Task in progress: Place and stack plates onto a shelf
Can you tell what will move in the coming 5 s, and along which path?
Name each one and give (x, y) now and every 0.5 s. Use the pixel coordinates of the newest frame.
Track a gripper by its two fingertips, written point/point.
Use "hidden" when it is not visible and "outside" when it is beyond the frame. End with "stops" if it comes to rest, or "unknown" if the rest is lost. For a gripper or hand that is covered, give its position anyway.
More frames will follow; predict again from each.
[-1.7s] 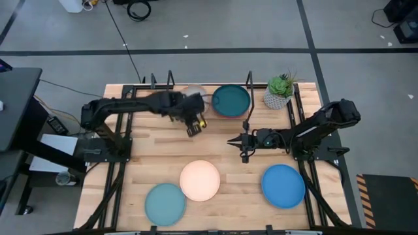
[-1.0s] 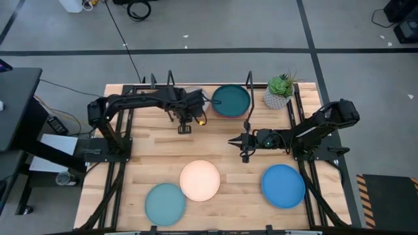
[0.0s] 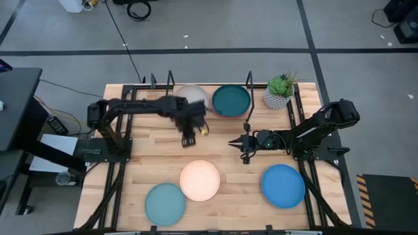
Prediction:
pale pink plate: (200, 180) (200, 180) (200, 180) (200, 180) (199, 156) (199, 126) (194, 99) (190, 97) stops
robot's left gripper: (192, 136)/(193, 140) (190, 156)/(192, 161) (194, 154)/(198, 162) (196, 157)/(198, 164) (195, 157)/(195, 158) (193, 115)/(193, 115) (178, 88)/(179, 88) (174, 88)/(178, 90) (196, 113)/(197, 118) (180, 170)/(180, 176) (175, 180)/(174, 186)

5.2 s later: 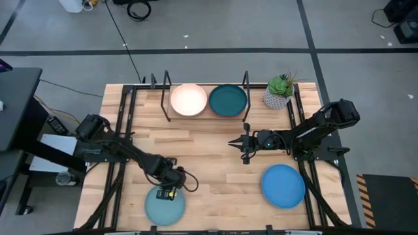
light teal plate: (165, 204) (186, 188) (198, 127) (191, 99) stops
robot's left gripper: (173, 180)/(172, 186) (186, 167)/(186, 168) (191, 110)/(191, 110) (176, 85)/(176, 86) (175, 84)/(175, 84) (174, 82)/(177, 84) (202, 111)/(202, 115) (206, 139)/(205, 143) (198, 154)/(197, 159) (195, 153)/(194, 157) (195, 153)/(194, 157)
robot's right gripper: (228, 144)/(228, 143) (228, 144)/(228, 142) (228, 143)/(228, 141) (228, 142)/(228, 141) (228, 142)/(228, 141) (228, 143)/(228, 141) (228, 145)/(228, 143) (235, 150)/(235, 148) (261, 163)/(261, 158) (271, 171)/(269, 164) (274, 169)/(272, 164)

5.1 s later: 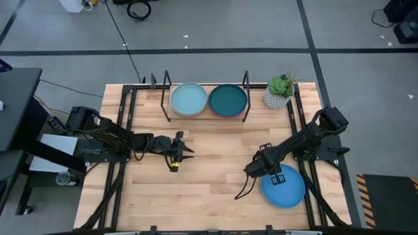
blue plate: (283, 186) (261, 176) (230, 140) (222, 108) (227, 102) stops
robot's left gripper: (195, 153)/(194, 157) (195, 153)/(195, 157) (194, 153)/(194, 157) (196, 152)/(195, 156) (196, 152)/(195, 156) (195, 151)/(195, 156) (192, 143)/(192, 148) (178, 135)/(179, 139) (164, 123)/(164, 123) (156, 125)/(156, 125) (155, 126)/(155, 126)
robot's right gripper: (274, 169)/(273, 164) (262, 162)/(261, 162) (236, 126)/(236, 126) (228, 91)/(228, 91) (232, 78)/(232, 78) (235, 85)/(236, 83) (229, 93)/(230, 88) (229, 99)/(229, 96) (248, 107)/(249, 103) (262, 112)/(263, 108) (262, 118)/(263, 114)

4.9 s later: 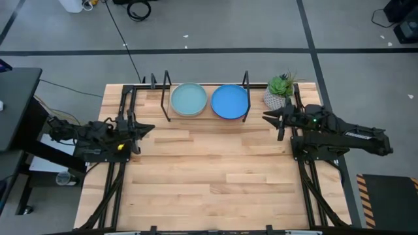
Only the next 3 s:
robot's left gripper: (155, 126)/(155, 126) (160, 129)/(160, 129) (160, 133)/(160, 133) stops

